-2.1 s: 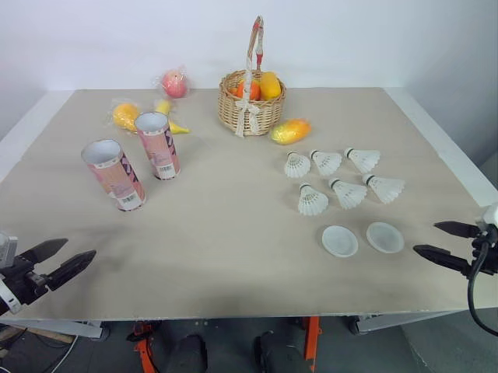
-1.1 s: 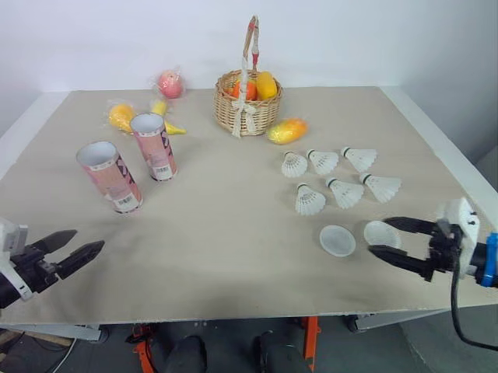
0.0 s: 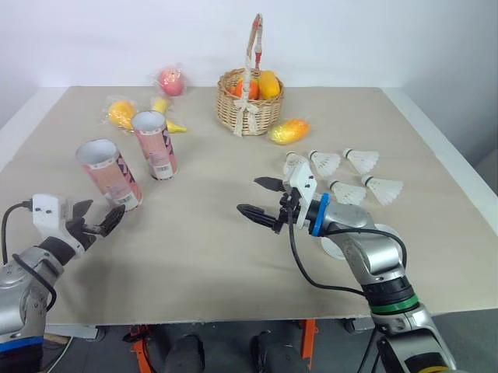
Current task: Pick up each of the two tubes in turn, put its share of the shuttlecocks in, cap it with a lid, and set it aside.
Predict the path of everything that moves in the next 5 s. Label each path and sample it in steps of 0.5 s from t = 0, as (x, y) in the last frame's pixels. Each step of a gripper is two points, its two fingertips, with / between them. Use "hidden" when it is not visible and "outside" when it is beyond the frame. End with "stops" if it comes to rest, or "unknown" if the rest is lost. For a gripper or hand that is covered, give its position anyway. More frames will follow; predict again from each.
pink shuttlecock tube: (113, 176) (117, 171) (116, 171) (131, 169) (150, 180) (170, 195) (189, 210) (193, 211) (195, 212) stops
white shuttlecock: (311, 200) (311, 200) (311, 200) (311, 200) (312, 199) (312, 199) (313, 198) (285, 168) (248, 170) (230, 194) (201, 213)
left gripper: (93, 200)/(125, 205) (108, 182)/(145, 187) (110, 178)/(144, 184) (127, 176)/(148, 193) (145, 186)/(159, 208) (163, 200)/(173, 222) (181, 214)/(186, 237) (184, 215)/(190, 238) (185, 217)/(191, 239) stops
right gripper: (254, 180)/(237, 207) (256, 184)/(238, 213) (256, 185)/(238, 214) (277, 190)/(262, 222) (290, 193)/(276, 218) (300, 196)/(287, 210) (310, 199)/(297, 201) (288, 180)/(284, 183) (266, 181)/(261, 187) (249, 200)/(244, 207) (252, 177)/(250, 211)

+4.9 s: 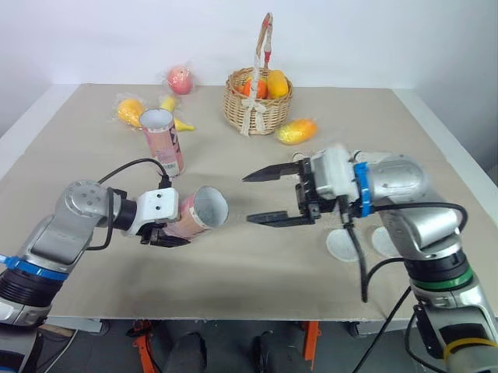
white shuttlecock: (297, 165) (297, 165) hidden (294, 160) (269, 133) (239, 201) (220, 208) (211, 215) (209, 213) (209, 212) hidden
white shuttlecock: hidden (351, 194) (351, 194) (351, 194) (351, 194) hidden hidden hidden (351, 194) (347, 192) (309, 196)
right gripper: (242, 180)/(246, 218) (294, 169)/(268, 181) (300, 167)/(274, 174) (297, 163)/(291, 166) (275, 145)/(271, 149) (254, 206)/(248, 216) (245, 202)/(239, 217) (295, 164)/(284, 198) (350, 191)/(326, 203) (345, 192)/(334, 194) (305, 192)/(303, 204)

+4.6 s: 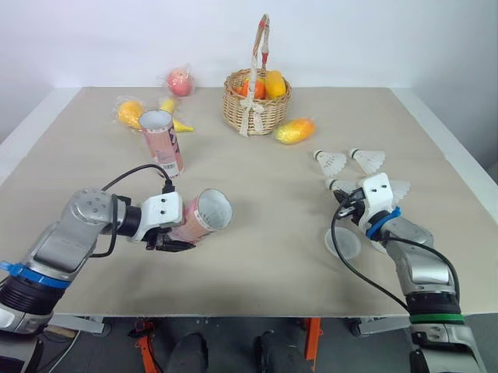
pink shuttlecock tube: (200, 218) (201, 217) (202, 216) (203, 215) (203, 216) (202, 216) (202, 216) (206, 212) (207, 211) (205, 212) (215, 207)
white shuttlecock: (346, 191) (300, 198) (253, 204) (216, 210) (214, 211) (213, 211) hidden (216, 206) (216, 207) hidden (224, 199)
left gripper: (190, 223)/(196, 246) (191, 222)/(197, 245) (192, 222)/(198, 244) (192, 221)/(198, 244) (192, 221)/(198, 244) (192, 221)/(198, 244) (193, 220)/(199, 242) (197, 217)/(204, 240) (197, 217)/(204, 239) (196, 216)/(203, 239) (204, 213)/(213, 235)
right gripper: (341, 190)/(334, 191) (296, 192)/(295, 208) (251, 194)/(256, 224) (214, 195)/(223, 234) (207, 196)/(211, 217) (201, 200)/(201, 206) (202, 205)/(203, 211) (217, 186)/(218, 191) (202, 207)/(204, 212) (199, 210)/(201, 215) (241, 189)/(243, 194)

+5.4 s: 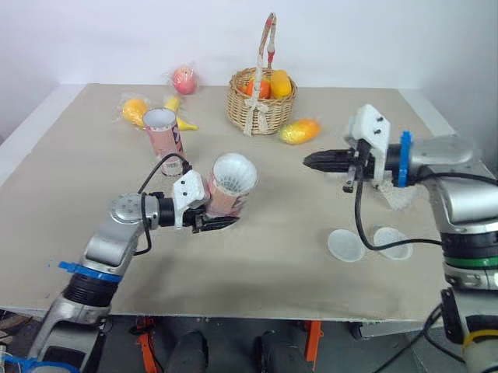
pink shuttlecock tube: (230, 190) (247, 208) stops
white shuttlecock: (233, 179) (249, 194) (249, 194) (249, 194) (249, 194) hidden hidden hidden hidden hidden hidden
translucent white plastic lid: (341, 242) (341, 242) (341, 242) (342, 242) (317, 204) (251, 193) (247, 185) (252, 190) (251, 188) (248, 186) (254, 192)
left gripper: (224, 200)/(240, 218) (244, 214)/(261, 234) (245, 214)/(262, 234) (246, 212)/(263, 232) (247, 212)/(265, 232) (247, 214)/(265, 234) stops
right gripper: (303, 159)/(303, 163) (345, 211)/(343, 241) (342, 213)/(342, 241) (337, 224)/(337, 232) (314, 184)/(314, 189) (238, 174)/(240, 181) (235, 166)/(237, 171) (241, 173)/(243, 177) (237, 169)/(240, 174) (237, 165)/(240, 169) (244, 172)/(247, 176)

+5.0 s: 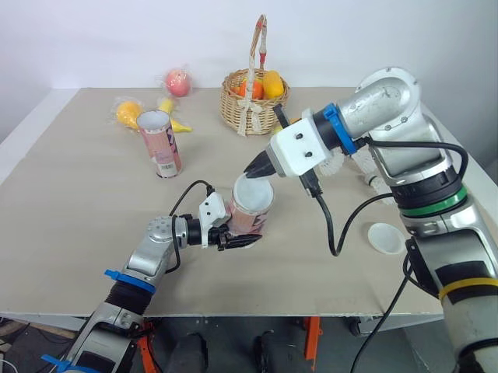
translucent white plastic lid: (254, 192) (248, 176) (254, 191) (251, 189) (252, 191) (254, 194) (255, 190) (256, 190) (254, 189) stops
right gripper: (244, 172)/(247, 176) (236, 156)/(238, 160) (239, 172)/(242, 176) (238, 172)/(241, 177) (239, 176)/(242, 180) (240, 179)/(243, 183) (244, 172)/(247, 176) (244, 170)/(248, 175) (244, 169)/(248, 173) (242, 170)/(246, 174) (239, 170)/(243, 174)

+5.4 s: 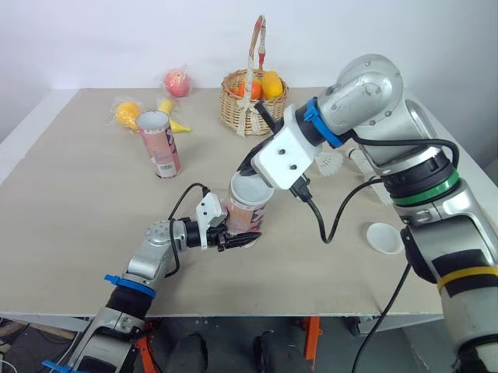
translucent white plastic lid: (252, 186) (256, 177) (260, 167) (272, 145) (309, 219) (314, 234) (314, 234) (314, 234) (314, 234) (312, 232) (310, 231)
right gripper: (237, 170)/(241, 175) (243, 159)/(247, 163) (248, 147)/(252, 152) (263, 122)/(265, 127) (305, 202)/(306, 207) (307, 208)/(313, 226) (314, 209)/(313, 229) (321, 210)/(313, 231) (325, 211)/(313, 232) (316, 212)/(310, 224) (308, 212)/(307, 218)

